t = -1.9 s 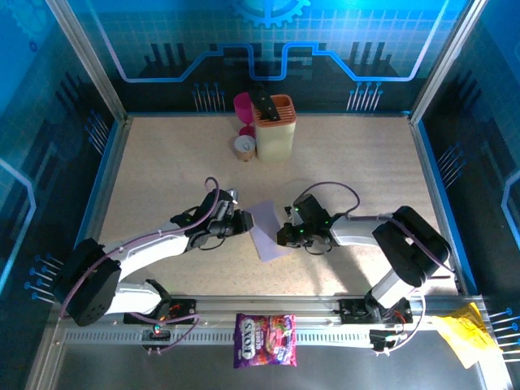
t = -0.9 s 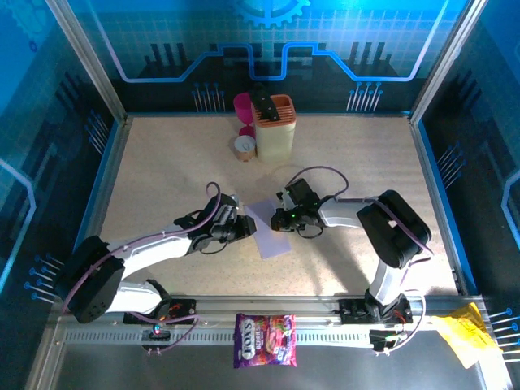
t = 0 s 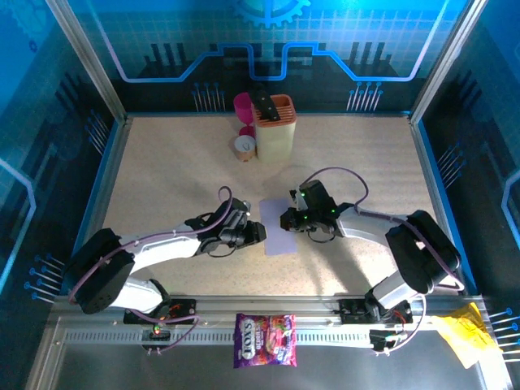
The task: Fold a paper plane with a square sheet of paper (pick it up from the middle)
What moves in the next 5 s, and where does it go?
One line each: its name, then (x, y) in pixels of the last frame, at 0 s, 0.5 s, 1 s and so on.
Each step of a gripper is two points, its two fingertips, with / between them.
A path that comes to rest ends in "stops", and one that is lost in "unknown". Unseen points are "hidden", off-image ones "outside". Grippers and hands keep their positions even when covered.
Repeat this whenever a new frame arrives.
robot's left gripper: (257, 238)/(265, 235) (260, 247)/(268, 244) (264, 245)/(272, 243) (262, 242)/(271, 240) (261, 239)/(270, 238) (261, 239)/(270, 238) (271, 236)/(280, 235) (271, 234)/(280, 232) (268, 230)/(277, 227) (266, 220)/(275, 216) (271, 221)/(273, 220)

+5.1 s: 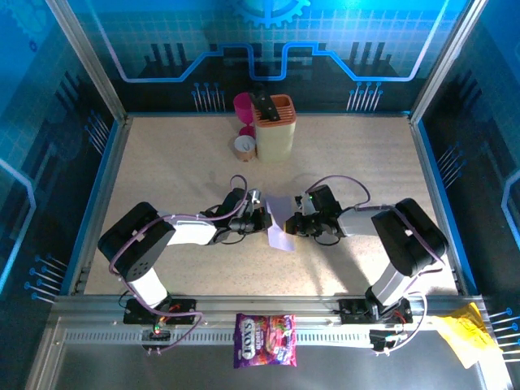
robot's left gripper: (271, 221)/(272, 221) (267, 228)/(267, 228) (265, 231)/(265, 230) (265, 231)/(265, 231) (261, 230)/(268, 225) (268, 202)/(273, 200) (273, 211)/(273, 211) stops
robot's right gripper: (285, 230)/(286, 230) (274, 238)/(283, 234) (263, 257)/(276, 248) (270, 248)/(270, 248) (276, 238)/(276, 238) (275, 244)/(275, 244) (276, 242)/(276, 242) (282, 238)/(282, 238) (283, 228)/(283, 228) (287, 228)/(287, 228) (289, 231)/(289, 231)

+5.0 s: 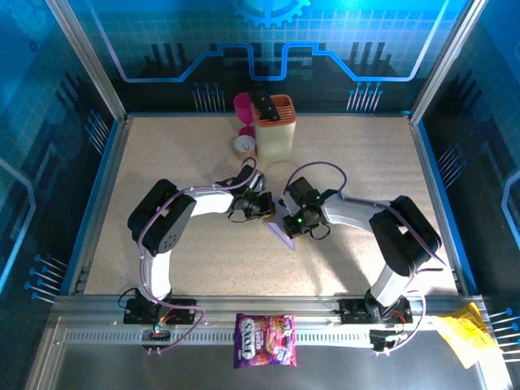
robot's left gripper: (273, 213)/(273, 213) (273, 213)/(274, 213) (273, 213)/(274, 212) (274, 212)/(274, 212) (273, 212)/(273, 211) (276, 222)/(276, 222) (278, 223)/(278, 223) stops
robot's right gripper: (289, 231)/(289, 231) (290, 230)/(290, 230) (289, 228)/(289, 228) (291, 229)/(291, 229) (290, 230)/(291, 229) (290, 229)/(290, 229) (289, 229)/(289, 229) (289, 229)/(289, 229) (287, 230)/(295, 228) (281, 233)/(282, 233) (274, 240)/(274, 240)

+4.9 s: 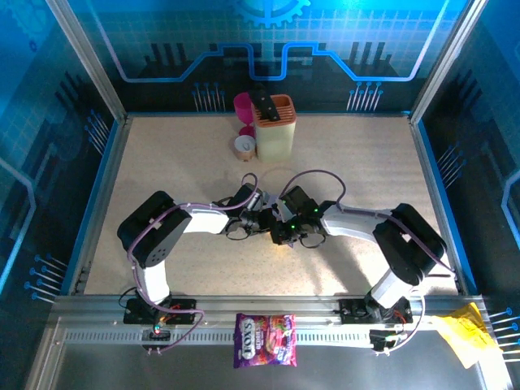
lavender paper sheet: (279, 217) (278, 217) (277, 216) (276, 216) (268, 219) (266, 220) stops
robot's left gripper: (275, 226)/(276, 226) (275, 226)/(276, 226) (276, 227)/(276, 227) (270, 226)/(270, 226) (258, 230)/(259, 230) (272, 231)/(273, 231) (280, 235)/(280, 234) (272, 234)/(272, 234) (255, 229)/(256, 229) stops
robot's right gripper: (274, 239)/(274, 239) (278, 242)/(278, 242) (287, 240)/(287, 240) (294, 241)/(294, 241) (290, 238)/(290, 238) (290, 239)/(290, 239) (290, 239)/(290, 239) (289, 239)/(289, 239) (289, 239)/(289, 239) (281, 234)/(283, 234) (267, 235)/(267, 235)

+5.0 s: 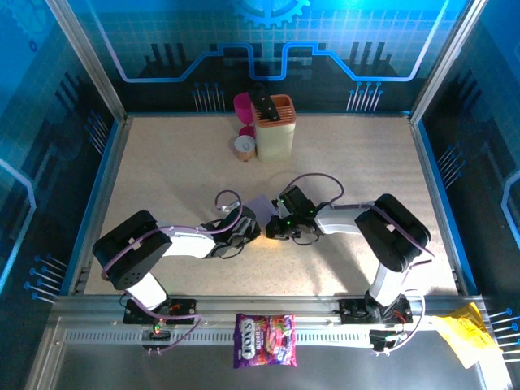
robot's right gripper: (267, 235)/(267, 235) (280, 237)/(280, 237) (299, 234)/(299, 234) (288, 221)/(288, 221) (276, 226)/(276, 226) (288, 232)/(288, 232) (304, 239)/(304, 239) (277, 223)/(277, 223) stops

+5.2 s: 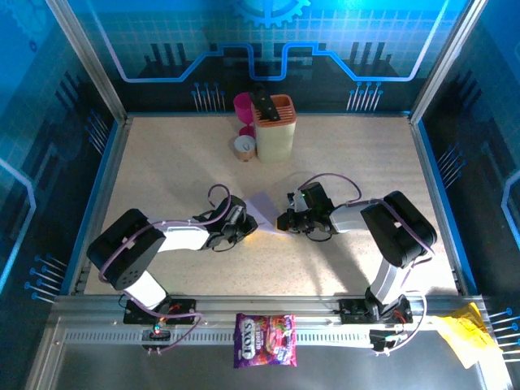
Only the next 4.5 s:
robot's left gripper: (251, 229)/(255, 226) (252, 228)/(257, 225) (258, 228)/(264, 224) (261, 228)/(266, 224) (253, 224)/(259, 221) (252, 223)/(257, 220) (251, 225)/(256, 221) (248, 229)/(254, 225) (251, 224)/(258, 220) (253, 223)/(257, 221)

